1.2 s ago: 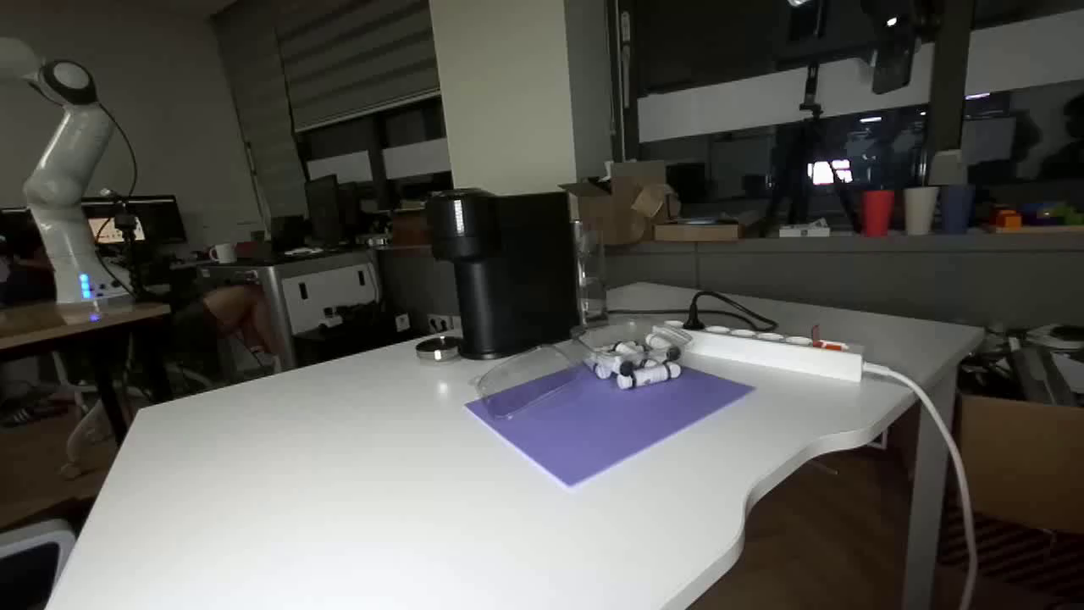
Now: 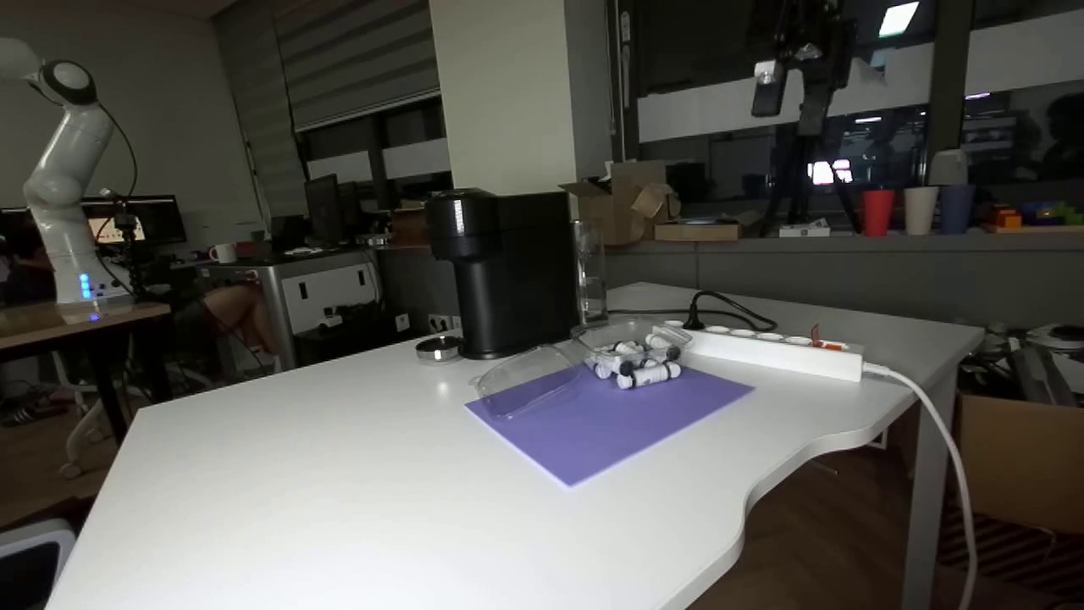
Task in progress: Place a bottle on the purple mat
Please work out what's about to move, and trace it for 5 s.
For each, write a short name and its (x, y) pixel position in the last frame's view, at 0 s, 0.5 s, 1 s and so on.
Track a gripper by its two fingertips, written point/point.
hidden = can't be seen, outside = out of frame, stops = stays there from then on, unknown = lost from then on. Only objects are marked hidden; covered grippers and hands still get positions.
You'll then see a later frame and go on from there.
gripper: (806, 132)/(767, 116) (724, 188)/(691, 192) (709, 202)/(674, 206) (704, 201)/(669, 207) (666, 208)/(633, 219) (633, 253)/(602, 265) (637, 301)/(607, 315) (642, 308)/(612, 321) (638, 330)/(609, 343) (636, 335)/(610, 351) (628, 343)/(615, 352)

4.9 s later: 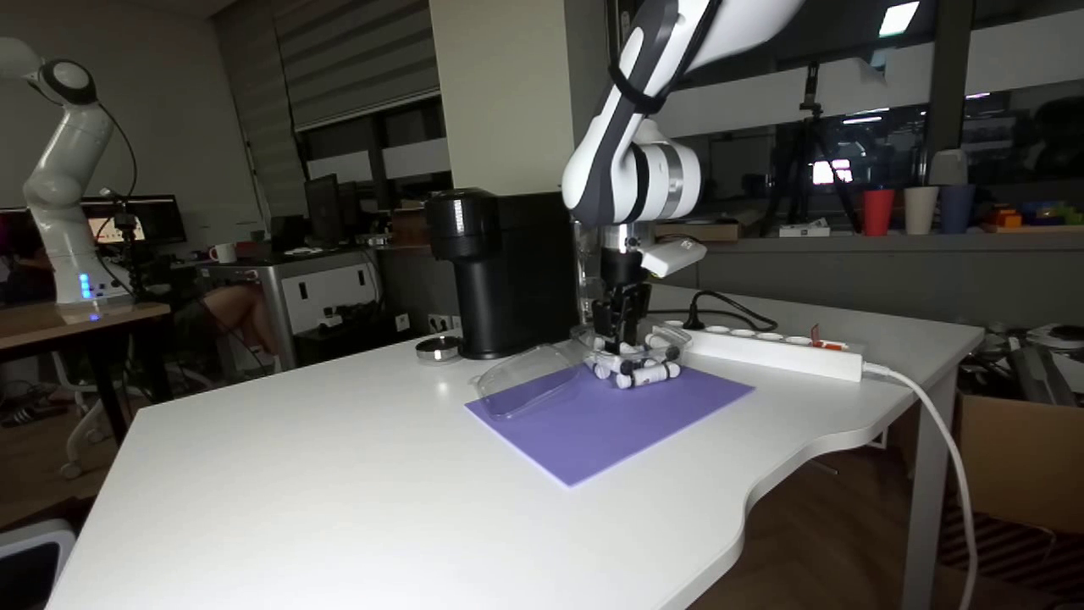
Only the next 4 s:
small white bottle with black band: (628, 351) (633, 347) (624, 334) (597, 316) (552, 338) (514, 403) (540, 437) (563, 432) (566, 430)
gripper: (628, 343)/(614, 352) (629, 344)/(620, 350) (618, 331)/(609, 335) (595, 301)/(585, 305) (541, 326)/(532, 330) (494, 397)/(483, 404) (526, 434)/(516, 441) (553, 423)/(541, 433) (564, 407)/(538, 428)

